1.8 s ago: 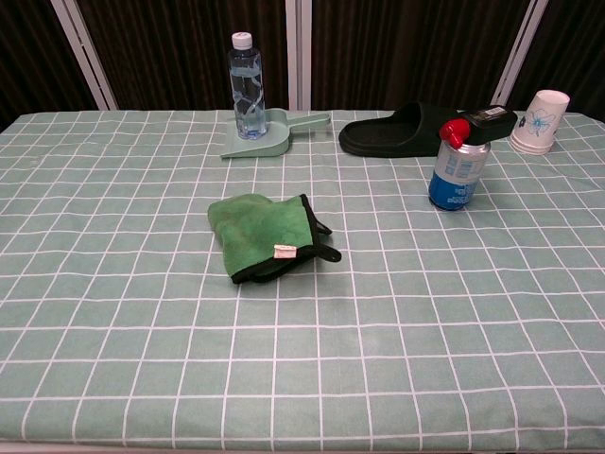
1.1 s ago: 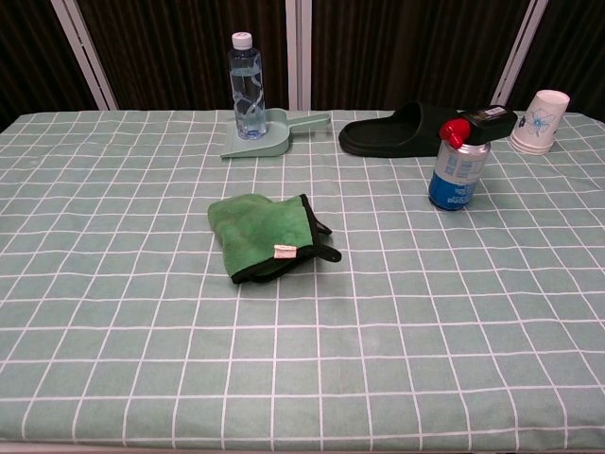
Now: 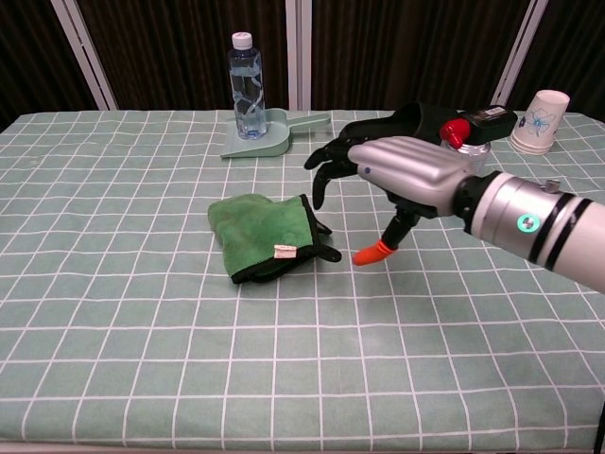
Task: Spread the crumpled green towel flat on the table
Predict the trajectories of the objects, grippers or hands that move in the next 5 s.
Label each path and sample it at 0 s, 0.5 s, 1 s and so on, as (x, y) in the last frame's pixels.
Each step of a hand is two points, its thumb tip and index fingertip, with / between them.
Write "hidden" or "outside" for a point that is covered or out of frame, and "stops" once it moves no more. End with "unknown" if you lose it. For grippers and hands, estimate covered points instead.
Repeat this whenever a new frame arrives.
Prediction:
green towel with black trim: (267, 236) (265, 236) (265, 236) (274, 223) (293, 228) (310, 230) (298, 201) (254, 163) (238, 139) (217, 161) (213, 168)
left robot hand: outside outside outside outside outside outside outside (50, 161)/(65, 93) (109, 185)/(121, 117) (129, 210)/(139, 145) (149, 226)/(154, 173)
right robot hand: (354, 260)/(317, 207) (302, 255)/(274, 218) (290, 235)/(279, 221) (275, 169)/(268, 161) (286, 164)/(284, 156) (298, 164)/(300, 155) (279, 103)/(276, 91) (246, 38)/(242, 25) (218, 25)/(211, 12) (187, 52)/(181, 38) (191, 61)/(186, 47)

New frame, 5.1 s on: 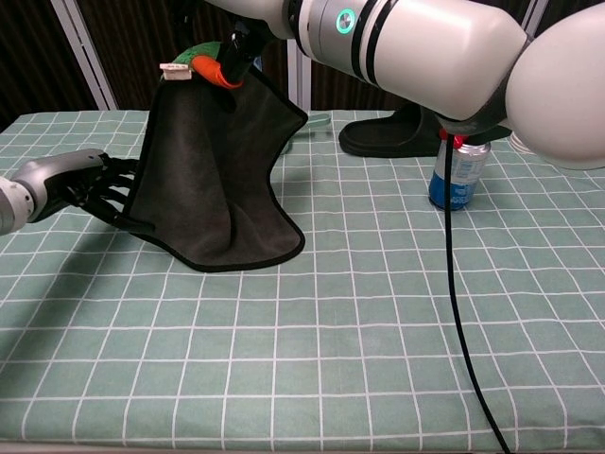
green towel with black trim: (213, 168) (215, 172) (221, 154) (222, 111) (208, 86) (216, 93) (217, 132) (210, 194) (210, 242) (222, 258) (225, 286)
left robot hand: (153, 229)/(156, 178) (148, 212)/(153, 188) (127, 163)/(134, 149) (101, 75)/(104, 62) (86, 43)/(87, 27) (103, 48)/(92, 39) (90, 101)/(74, 92) (81, 193)/(70, 181) (89, 253)/(88, 236) (101, 301)/(150, 239) (103, 313)/(165, 229)
right robot hand: (194, 62)/(188, 47) (217, 69)/(212, 53) (248, 59)/(243, 44) (256, 10)/(252, 0) (265, 0)/(259, 0) (274, 12)/(266, 8) (280, 72)/(274, 58) (301, 159)/(294, 149) (308, 237)/(302, 225) (313, 277)/(309, 264) (320, 330)/(293, 260)

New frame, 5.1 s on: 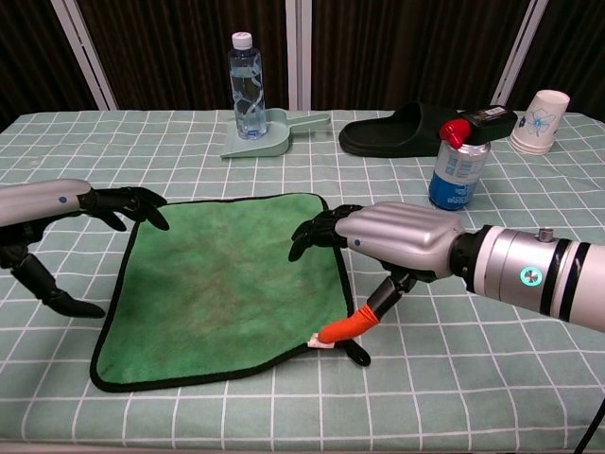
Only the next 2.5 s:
left robot hand: (103, 314)/(166, 228) (93, 271)/(140, 187) (90, 273)/(139, 190) (87, 277)/(135, 195) (84, 268)/(130, 186) outside
right robot hand: (320, 338)/(291, 259) (337, 321)/(296, 238) (319, 301)/(285, 219) (321, 325)/(281, 243) (352, 309)/(309, 225) (464, 195)/(425, 100)

